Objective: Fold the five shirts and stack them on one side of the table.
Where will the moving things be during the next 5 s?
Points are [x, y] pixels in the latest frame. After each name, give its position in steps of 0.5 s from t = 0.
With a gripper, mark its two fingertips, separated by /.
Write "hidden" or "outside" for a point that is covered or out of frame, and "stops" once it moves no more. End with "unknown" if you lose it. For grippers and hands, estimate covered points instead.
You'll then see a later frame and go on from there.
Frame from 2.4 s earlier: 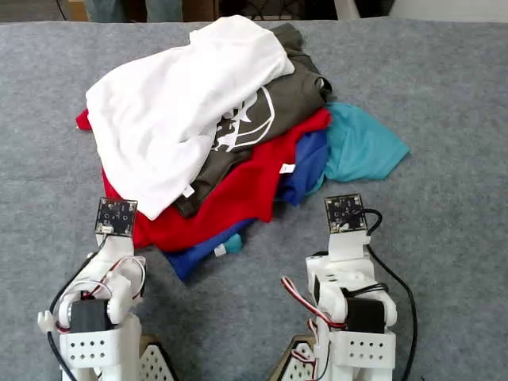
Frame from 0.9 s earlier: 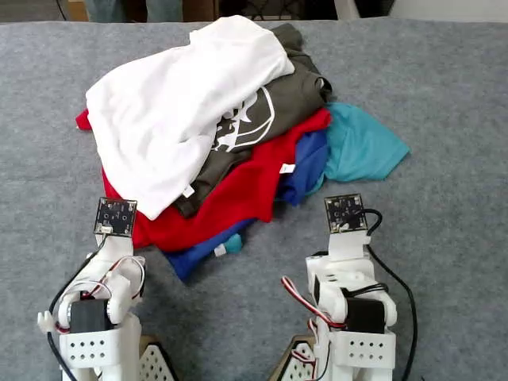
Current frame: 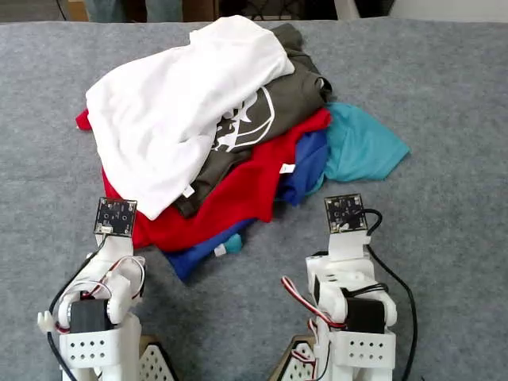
white shirt: [181, 107] [181, 107] [181, 107] [181, 107] [181, 107] [181, 107] [181, 107] [184, 106] [189, 94] [200, 117] [204, 176]
olive green shirt: [238, 115] [238, 115] [238, 115] [238, 115] [238, 115] [238, 115] [238, 115] [239, 112] [246, 97] [243, 114] [227, 148]
left gripper: [121, 256]/[129, 257] [121, 256]/[129, 257] [122, 256]/[130, 257] [95, 237]/[105, 239] outside [12, 234]/[28, 230] [12, 250]/[28, 244] [10, 257]/[26, 250] stops
right gripper: [327, 256]/[337, 255] [327, 256]/[337, 255] [317, 254]/[327, 252] [314, 224]/[327, 221] [293, 166]/[316, 153] [190, 148]/[218, 129] [168, 150]/[191, 132] [178, 132]/[189, 124] [181, 92]/[190, 87] [191, 61]/[203, 52] [202, 135]/[222, 122]

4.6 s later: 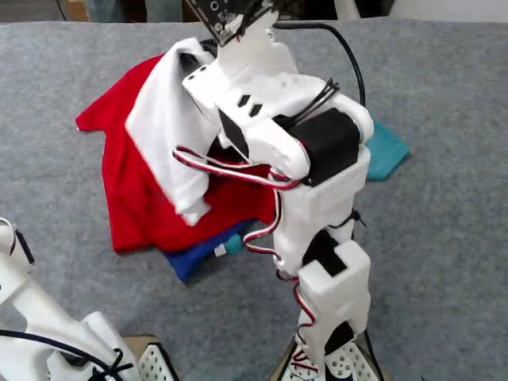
white shirt: [202, 123] [205, 189] [202, 190] [203, 190] [212, 179] [260, 133] [398, 124] [406, 187] [407, 215] stops
olive green shirt: [242, 119] [224, 155] [222, 160] [222, 160] [222, 160] [222, 160] [222, 160] [222, 160] [222, 160] [222, 158] [208, 153]
left gripper: [9, 257]/[25, 251] [9, 257]/[25, 251] [9, 257]/[25, 251] [10, 259]/[26, 253] [11, 260]/[28, 254] [10, 258]/[26, 252] [24, 239]/[43, 233] [123, 186]/[157, 184] [174, 157]/[216, 156] [189, 155]/[213, 157] [179, 155]/[189, 157]
right gripper: [193, 56]/[206, 46] [205, 155]/[226, 141] [187, 163]/[218, 143] [183, 156]/[200, 145] [179, 121]/[190, 115] [267, 39]/[282, 32] [445, 19]/[464, 20] [450, 116]/[463, 119] [428, 183]/[437, 187] [411, 202]/[421, 206] [411, 202]/[421, 206]

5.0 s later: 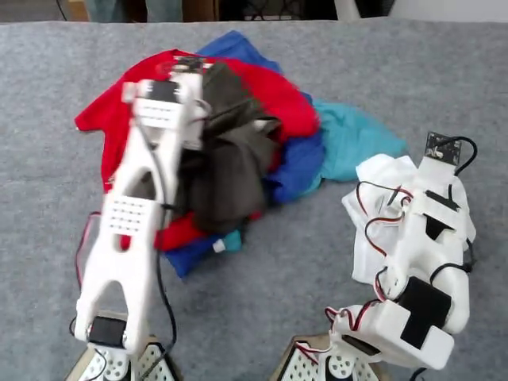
white shirt: [406, 216] [406, 216] [406, 216] [406, 216] [406, 216] [406, 216] [406, 216] [397, 213] [304, 190] [218, 164] [250, 177]
olive green shirt: [208, 153] [44, 155] [16, 163] [13, 168] [12, 171] [12, 171] hidden hidden hidden hidden hidden
red shirt: [189, 146] [71, 131] [52, 139] [48, 142] [45, 143] [35, 152] [19, 164] hidden hidden hidden hidden
royal blue shirt: [228, 154] [141, 137] [135, 137] [134, 137] [130, 132] [92, 118] [38, 150] [26, 165] stops
teal shirt: [314, 160] [216, 165] [216, 165] [216, 165] [196, 165] [102, 142] [37, 135] [26, 144] [25, 149] stops
left gripper: [179, 155]/[189, 157] [8, 155]/[17, 149] [4, 151]/[28, 139] [129, 165]/[162, 170] [148, 160]/[169, 166] [39, 136]/[49, 134] outside outside outside outside outside
right gripper: [411, 202]/[421, 206] [411, 202]/[421, 206] [411, 202]/[421, 206] [411, 202]/[421, 206] [412, 202]/[421, 206] [411, 202]/[421, 206] [412, 202]/[421, 206] [399, 199]/[408, 202] [279, 148]/[289, 144] [258, 106]/[269, 103] [329, 153]/[339, 154]

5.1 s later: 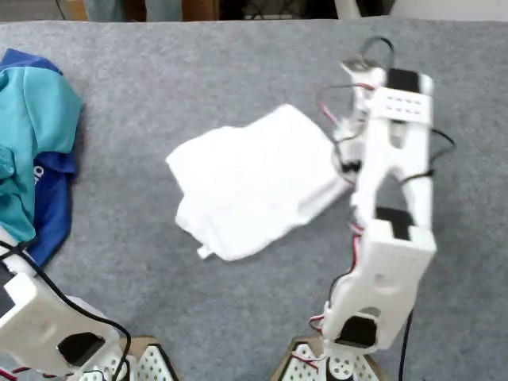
white shirt: [262, 181] [310, 216] [314, 218] [314, 218] [315, 219] [316, 220] [316, 220] [316, 220] [316, 220] [316, 219] [309, 216]
left gripper: outside [12, 187]/[58, 179] [60, 194]/[107, 198] [185, 181]/[230, 188] [240, 167]/[281, 173] [257, 166]/[294, 171] [269, 172]/[300, 175] [277, 179]/[305, 184] [284, 185]/[297, 188] [285, 179]/[294, 182] [267, 175]/[276, 178]
right gripper: [346, 167]/[356, 168] [398, 252]/[407, 257] [393, 248]/[417, 256] [390, 237]/[420, 244] [400, 239]/[428, 247] [405, 242]/[430, 250] [405, 242]/[430, 250] [404, 242]/[430, 250] [403, 242]/[429, 250] [403, 242]/[429, 250] [401, 234]/[427, 241]

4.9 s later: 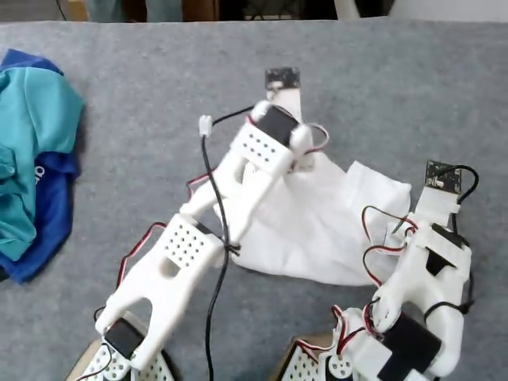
white shirt: [316, 217] [280, 212] [245, 206] [239, 216] [234, 225] [245, 248] [248, 256] [248, 262] stops
left gripper: [284, 171]/[293, 175] [197, 187]/[206, 190] [110, 203]/[119, 206] [86, 220]/[96, 221] [62, 237]/[72, 237] [68, 246]/[79, 247] stops
right gripper: [403, 242]/[429, 250] [390, 200]/[419, 205] [377, 159]/[409, 160] [360, 185]/[384, 187] [343, 210]/[359, 213] [390, 264]/[404, 271] [424, 258]/[445, 271] [372, 218]/[398, 225] [296, 211]/[322, 207] [270, 211]/[293, 203] [258, 212]/[276, 205]

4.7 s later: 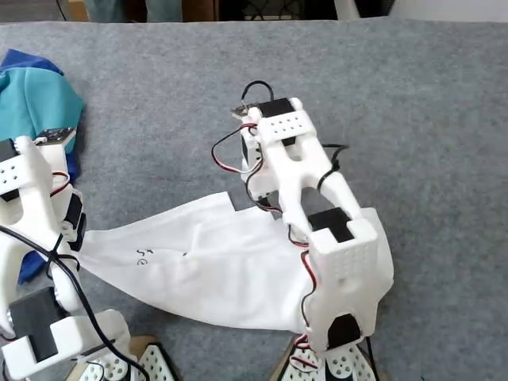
white shirt: [248, 264] [248, 264] [248, 264] [243, 229] [248, 169] [271, 164] [278, 235] [271, 173] [243, 139] [232, 146] [227, 160]
left gripper: [68, 247]/[79, 248] [68, 247]/[79, 248] [68, 246]/[79, 247] [53, 204]/[64, 202] [33, 132]/[44, 128] [15, 122]/[22, 119] [0, 192]/[4, 190] [11, 147]/[23, 141] [62, 89]/[73, 83] [85, 102]/[96, 98] [99, 133]/[110, 130]
right gripper: [266, 211]/[287, 202] [253, 213]/[269, 206] [250, 212]/[260, 208] [273, 155]/[283, 152] [349, 72]/[363, 70] [460, 63]/[472, 64] [506, 130]/[506, 134] [467, 28]/[481, 29] [369, 0]/[382, 0] [328, 52]/[342, 50] [303, 117]/[322, 113]

